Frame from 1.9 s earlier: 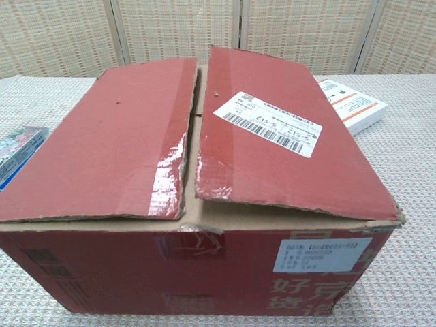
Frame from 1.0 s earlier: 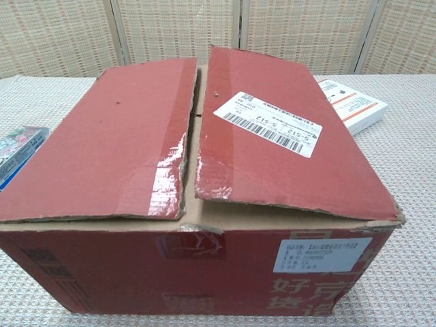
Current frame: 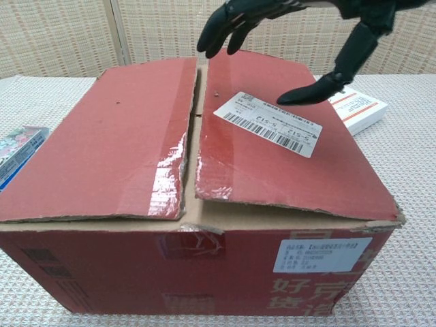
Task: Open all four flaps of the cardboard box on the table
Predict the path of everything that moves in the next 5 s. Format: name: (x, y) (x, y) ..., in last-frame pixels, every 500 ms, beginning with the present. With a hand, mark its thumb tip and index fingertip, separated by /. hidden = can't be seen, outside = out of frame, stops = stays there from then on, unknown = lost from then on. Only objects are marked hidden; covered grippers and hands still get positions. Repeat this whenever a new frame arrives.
left robot hand: outside outside outside outside outside outside outside outside outside (0, 14)/(29, 29) (79, 2)/(129, 30)
right robot hand: (278, 102)/(200, 50) (208, 106)/(144, 68) (190, 117)/(141, 93) (190, 103)/(142, 79) (180, 120)/(128, 82) (172, 144)/(142, 116) (186, 130)/(161, 104) (211, 87)/(181, 67) outside outside outside

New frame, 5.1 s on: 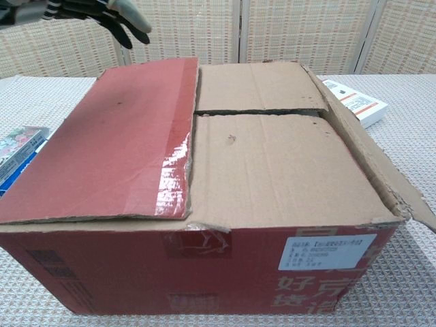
red cardboard box: (205, 181) (205, 181) (205, 181) (205, 181) (195, 182) (188, 182) stops
left robot hand: (95, 0)/(149, 31) (157, 69)/(215, 104) (153, 88)/(198, 120) (172, 123)/(214, 136) (155, 118)/(186, 133) (77, 24)/(140, 73) (12, 0)/(81, 12) outside outside (0, 0)/(29, 14) (0, 3)/(35, 23)
right robot hand: outside outside outside outside outside outside outside outside outside (328, 68)/(283, 0) (285, 102)/(235, 21)

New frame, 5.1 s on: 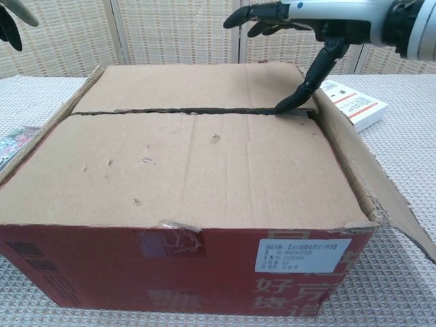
left robot hand: (0, 3)/(37, 25) (0, 5)/(38, 27) (0, 1)/(33, 21) (0, 0)/(29, 15) (0, 0)/(26, 14) (0, 0)/(24, 17) (0, 0)/(22, 14) (0, 0)/(24, 14) (0, 0)/(25, 16) stops
right robot hand: (275, 110)/(224, 26) (262, 117)/(211, 36) (250, 82)/(224, 8) (243, 30)/(221, 0) outside outside (264, 7)/(237, 1) (278, 40)/(244, 17) (267, 92)/(230, 78) (260, 100)/(220, 89) (258, 42)/(215, 57)

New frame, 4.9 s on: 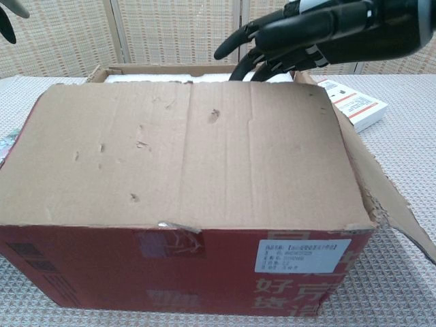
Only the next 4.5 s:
right robot hand: (258, 42)/(215, 57) outside outside outside (253, 180)/(156, 112) (310, 109)/(210, 62) (344, 74)/(265, 20) outside outside outside

